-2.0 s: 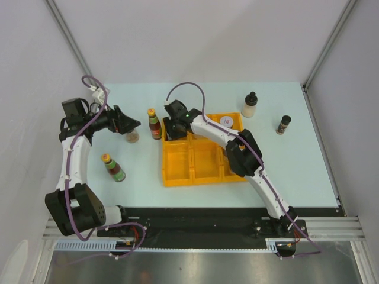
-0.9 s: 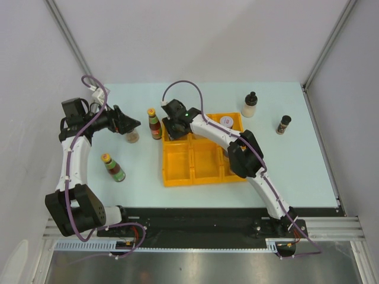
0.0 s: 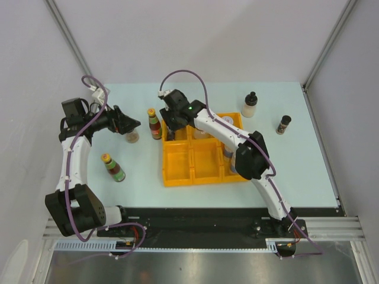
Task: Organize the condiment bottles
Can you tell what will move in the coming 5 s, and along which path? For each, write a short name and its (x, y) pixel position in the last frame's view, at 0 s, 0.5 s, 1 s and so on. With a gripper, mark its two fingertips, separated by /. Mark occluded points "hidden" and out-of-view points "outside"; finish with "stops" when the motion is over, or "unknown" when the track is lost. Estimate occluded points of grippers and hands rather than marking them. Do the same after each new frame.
robot's left gripper: (129, 117)/(140, 122) (129, 118)/(140, 122) (128, 118)/(139, 123) (123, 119)/(136, 123) (120, 117)/(135, 122) (121, 120)/(136, 125) (126, 120)/(139, 127) (145, 103)/(158, 113) (175, 105)/(189, 114) (168, 121)/(184, 125) (168, 133)/(183, 136)
robot's right gripper: (169, 130)/(175, 127) (171, 136)/(179, 133) (166, 137)/(180, 132) (166, 133)/(180, 131) (167, 132)/(181, 130) (168, 135)/(182, 132) (167, 139)/(181, 134) (169, 122)/(187, 112) (241, 71)/(263, 69) (263, 60)/(287, 60) (259, 67)/(282, 68)

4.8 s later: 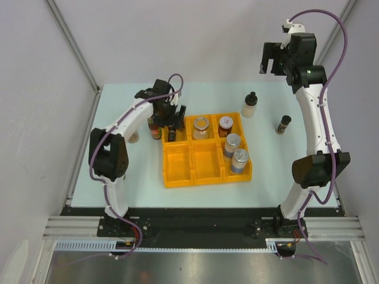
small black-capped spice jar: (172, 134) (172, 134) (172, 134) (173, 134) (174, 134) (174, 134) (174, 133) (178, 126) (184, 115) (192, 112) (201, 117)
robot's left gripper: (165, 127)/(182, 130) (171, 136)/(185, 140) (171, 136)/(183, 140) (169, 134)/(183, 138) (171, 137)/(181, 139) (174, 139)/(174, 139) (174, 138)/(176, 139) (176, 129)/(179, 131) (179, 120)/(182, 123) (188, 117)/(190, 120) (191, 124)/(193, 128)
robot's right gripper: (262, 65)/(284, 65) (257, 71)/(279, 71) (255, 74)/(276, 73) (252, 76)/(272, 76) (250, 77)/(270, 77) (250, 77)/(270, 77) (249, 77)/(269, 78) (245, 80)/(265, 80) (230, 84)/(245, 84) (208, 102)/(216, 106) (200, 112)/(206, 115)

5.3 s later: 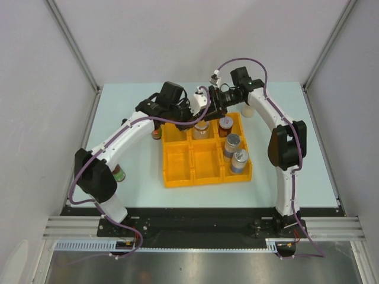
small black-capped spice jar: (203, 117) (203, 117) (203, 116) (205, 115) (207, 109) (211, 105) (213, 104) (214, 104) (213, 104) (210, 105) (209, 105)
small black-capped spice jar: hidden hidden hidden hidden (181, 121) (181, 121) (179, 125) (177, 129) (175, 131) stops
robot's left gripper: (191, 121)/(193, 125) (192, 121)/(194, 125) (192, 120)/(196, 127) (184, 121)/(193, 137) (170, 112)/(181, 127) (179, 106)/(189, 116) (181, 108)/(190, 117) (175, 105)/(186, 112) (172, 115)/(182, 121) (171, 114)/(182, 118) (168, 119)/(181, 120)
robot's right gripper: (198, 117)/(204, 120) (196, 119)/(200, 121) (197, 119)/(200, 121) (202, 116)/(206, 118) (212, 106)/(216, 106) (215, 103)/(220, 104) (219, 101)/(224, 102) (219, 101)/(224, 102) (218, 101)/(223, 102) (215, 103)/(220, 103) (214, 103)/(219, 103)

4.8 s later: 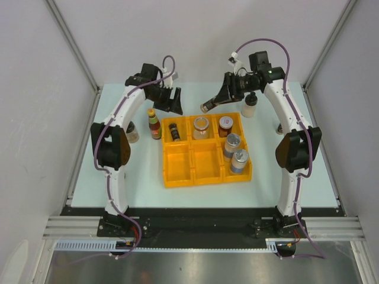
small black-capped spice jar: (175, 132) (175, 132) (175, 132) (175, 132) (175, 132) (175, 133) (176, 135) (177, 135) (179, 135) stops
robot's left gripper: (170, 112)/(182, 114) (169, 121)/(184, 122) (171, 125)/(185, 127) (170, 125)/(185, 127) (169, 123)/(185, 126) (169, 124)/(185, 127) (171, 126)/(186, 129) (172, 128)/(186, 131) (175, 129)/(187, 131) (177, 131)/(186, 134) (184, 134)/(186, 135)

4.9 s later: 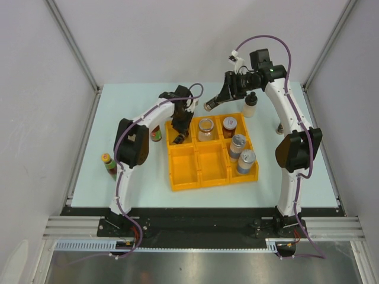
small black-capped spice jar: (213, 104) (220, 130) (219, 142) (219, 150) stops
small black-capped spice jar: (180, 138) (180, 137) (179, 125) (177, 115) (175, 113) (173, 113) (172, 119) (186, 117) (198, 120) (201, 122) (203, 120)
robot's left gripper: (184, 135)/(186, 135) (183, 132)/(186, 134) (181, 122)/(185, 123) (181, 102)/(185, 104) (177, 102)/(182, 103) (175, 100)/(180, 102) (175, 108)/(179, 110) (189, 108)/(193, 110) (201, 110)/(203, 113) (205, 112)/(206, 115) (207, 108)/(208, 112)
robot's right gripper: (216, 101)/(222, 101) (221, 129)/(226, 125) (220, 137)/(225, 132) (219, 150)/(224, 144) (216, 152)/(221, 145) (212, 157)/(220, 145) (213, 145)/(224, 129) (214, 135)/(219, 122) (209, 138)/(210, 125) (198, 138)/(199, 125) (199, 137)/(197, 127)

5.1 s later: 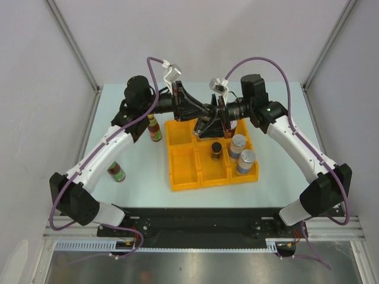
small black-capped spice jar: (203, 120) (204, 119) (205, 115) (205, 113) (206, 113) (205, 114) (202, 117) (201, 118) (201, 121) (199, 135) (204, 145)
robot's left gripper: (207, 109)/(208, 112) (207, 108)/(208, 111) (202, 107)/(203, 110) (198, 109)/(200, 112) (198, 108)/(202, 117) (199, 105)/(200, 116) (200, 104)/(200, 114) (203, 110)/(203, 116) (203, 113)/(204, 117) (199, 129)/(202, 134) (205, 140)/(208, 145)
robot's right gripper: (199, 136)/(197, 127) (200, 132)/(199, 127) (205, 129)/(205, 124) (208, 128)/(208, 122) (208, 126)/(208, 121) (207, 128)/(208, 122) (204, 130)/(204, 125) (203, 131)/(204, 125) (203, 134)/(204, 122) (223, 115)/(228, 101) (255, 101)/(268, 92)

